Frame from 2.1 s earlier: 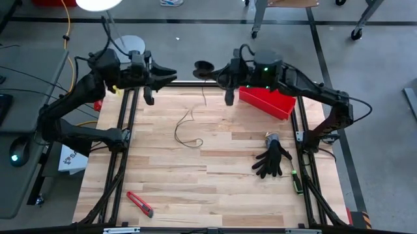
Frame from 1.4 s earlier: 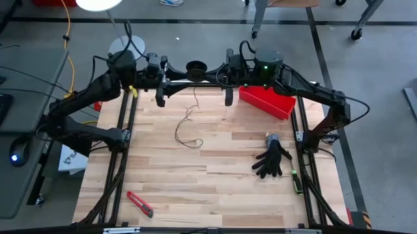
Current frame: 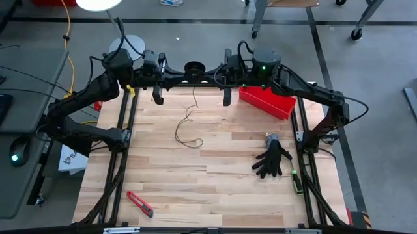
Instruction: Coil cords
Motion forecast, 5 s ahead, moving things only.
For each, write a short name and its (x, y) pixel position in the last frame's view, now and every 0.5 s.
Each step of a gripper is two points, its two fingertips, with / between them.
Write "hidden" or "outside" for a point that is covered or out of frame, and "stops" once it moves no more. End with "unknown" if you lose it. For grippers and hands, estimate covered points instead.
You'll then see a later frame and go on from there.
black wire spool: (194, 72) (181, 55) (172, 38) (172, 36) (176, 40) (185, 47) (190, 64) (181, 85) (163, 90) (163, 75) (164, 61)
thin grey wire: (188, 123) (187, 116) (190, 109) (192, 108) (189, 109) (185, 112) (186, 117) (191, 117) (190, 112) (191, 111) (193, 110)
robot's left gripper: (188, 76)/(188, 76) (176, 60)/(176, 60) (167, 43)/(167, 43) (165, 39)/(165, 39) (165, 38)/(165, 38) (176, 46)/(176, 46) (183, 64)/(183, 64) (173, 85)/(173, 85) (157, 90)/(157, 90) (152, 69)/(152, 69) (158, 56)/(158, 56)
robot's right gripper: (200, 75)/(200, 75) (203, 74)/(205, 68) (182, 77)/(184, 70) (179, 72)/(181, 68) (179, 71)/(179, 70) (174, 78)/(174, 78) (172, 73)/(172, 73) (174, 63)/(174, 63) (172, 67)/(172, 67) (175, 69)/(175, 69) (175, 77)/(177, 72)

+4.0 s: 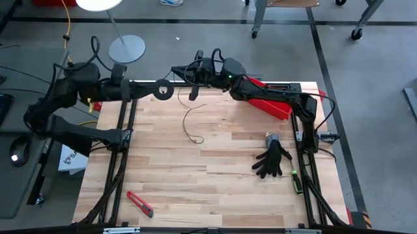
black wire spool: (163, 90) (163, 75) (164, 61) (166, 49) (176, 51) (182, 61) (183, 67) (183, 71) (183, 68) (190, 67) (189, 63)
thin grey wire: (190, 112) (191, 111) (193, 110) (196, 108) (202, 109) (205, 113) stops
robot's left gripper: (157, 90)/(157, 90) (152, 69)/(152, 69) (158, 56)/(158, 56) (160, 47)/(160, 47) (172, 51)/(172, 51) (178, 58)/(178, 58) (176, 68)/(176, 68) (177, 72)/(177, 72) (176, 66)/(176, 66) (183, 65)/(183, 65) (181, 62)/(181, 62)
robot's right gripper: (172, 67)/(172, 67) (175, 69)/(175, 69) (175, 77)/(177, 72) (189, 71)/(191, 64) (195, 77)/(197, 70) (197, 82)/(199, 75) (203, 92)/(206, 86) (213, 108)/(217, 102) (226, 109)/(230, 104) (218, 102)/(220, 96) (214, 93)/(217, 87)

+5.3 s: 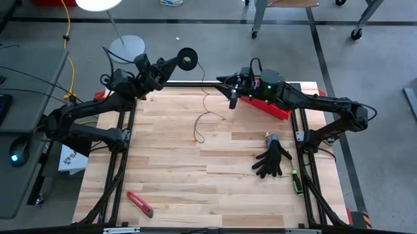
black wire spool: (187, 59) (194, 58) (192, 56) (190, 54) (190, 54) (190, 53) (189, 51) (192, 48) (200, 50) (200, 60) (197, 70)
thin grey wire: (207, 111) (209, 114) (208, 113) (207, 111) (207, 110) (207, 110) (207, 110) (205, 109) (196, 107) (190, 103) (197, 105)
robot's left gripper: (180, 58)/(180, 58) (185, 56)/(185, 56) (185, 54)/(185, 54) (181, 53)/(181, 53) (181, 52)/(181, 52) (182, 52)/(182, 52) (181, 50)/(181, 50) (182, 45)/(182, 45) (192, 43)/(192, 43) (194, 54)/(194, 54) (192, 69)/(192, 69)
robot's right gripper: (213, 85)/(216, 80) (202, 85)/(205, 79) (202, 87)/(204, 83) (207, 82)/(209, 78) (208, 76)/(210, 73) (204, 79)/(205, 76) (205, 77)/(205, 77) (202, 79)/(202, 79) (185, 77)/(185, 77) (186, 71)/(186, 71) (188, 61)/(188, 61)

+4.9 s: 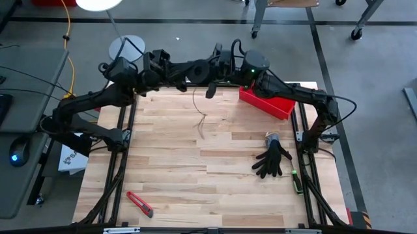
black wire spool: (199, 72) (191, 62) (183, 53) (178, 47) (176, 42) (185, 48) (187, 49) (187, 48) (186, 47) (185, 44) (184, 42)
thin grey wire: (198, 107) (195, 98) (191, 88) (189, 81) (195, 81) (196, 86) (202, 88) (201, 85) (200, 82) (202, 83) (197, 84)
robot's left gripper: (194, 66)/(194, 66) (178, 69)/(178, 69) (174, 55)/(174, 55) (173, 48)/(173, 48) (169, 42)/(169, 42) (177, 48)/(177, 48) (179, 48)/(179, 48) (180, 48)/(180, 48) (180, 48)/(180, 48) (178, 43)/(179, 43) (178, 42)/(178, 42)
robot's right gripper: (188, 63)/(188, 63) (195, 56)/(195, 56) (201, 53)/(201, 53) (201, 53)/(202, 53) (195, 64)/(199, 56) (189, 63)/(193, 57) (191, 60)/(193, 57) (193, 58)/(194, 55) (197, 55)/(197, 55) (196, 61)/(196, 61) (196, 64)/(196, 64)

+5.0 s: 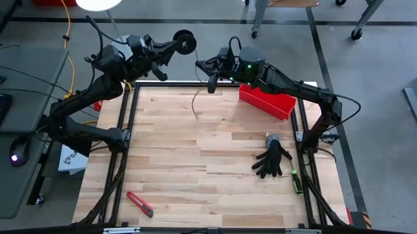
black wire spool: (184, 42) (184, 42) (182, 45) (182, 46) (181, 48) (180, 50) (180, 53) (182, 57) (186, 57) (191, 54) (194, 51)
thin grey wire: (197, 84) (202, 84) (190, 82) (192, 83) (193, 84) (192, 87) (192, 90) (194, 92) (200, 93) (209, 93) (214, 91)
robot's left gripper: (178, 42)/(178, 42) (179, 42)/(179, 42) (176, 45)/(177, 45) (177, 48)/(178, 48) (175, 48)/(175, 48) (172, 49)/(172, 49) (171, 53)/(171, 53) (175, 57)/(175, 57) (181, 58)/(181, 58) (196, 61)/(196, 61) (187, 51)/(187, 51)
robot's right gripper: (196, 64)/(196, 64) (196, 68)/(198, 64) (200, 67)/(203, 61) (200, 68)/(204, 61) (200, 69)/(203, 62) (200, 70)/(204, 64) (205, 68)/(209, 62) (208, 71)/(212, 64) (215, 73)/(219, 66) (219, 82)/(222, 75) (202, 76)/(205, 69)

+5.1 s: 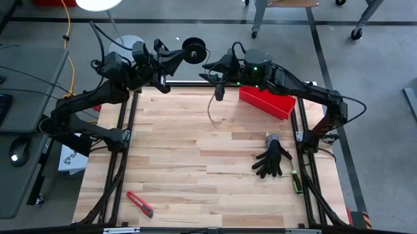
black wire spool: (194, 51) (193, 49) (192, 48) (190, 45) (188, 42) (188, 42) (188, 43) (188, 42) (187, 41) (187, 40) (186, 38)
thin grey wire: (211, 89) (209, 87) (209, 86) (199, 84) (202, 81) stops
robot's left gripper: (186, 51)/(186, 51) (185, 50)/(185, 50) (184, 49)/(184, 49) (183, 47)/(183, 47) (180, 42)/(180, 42) stops

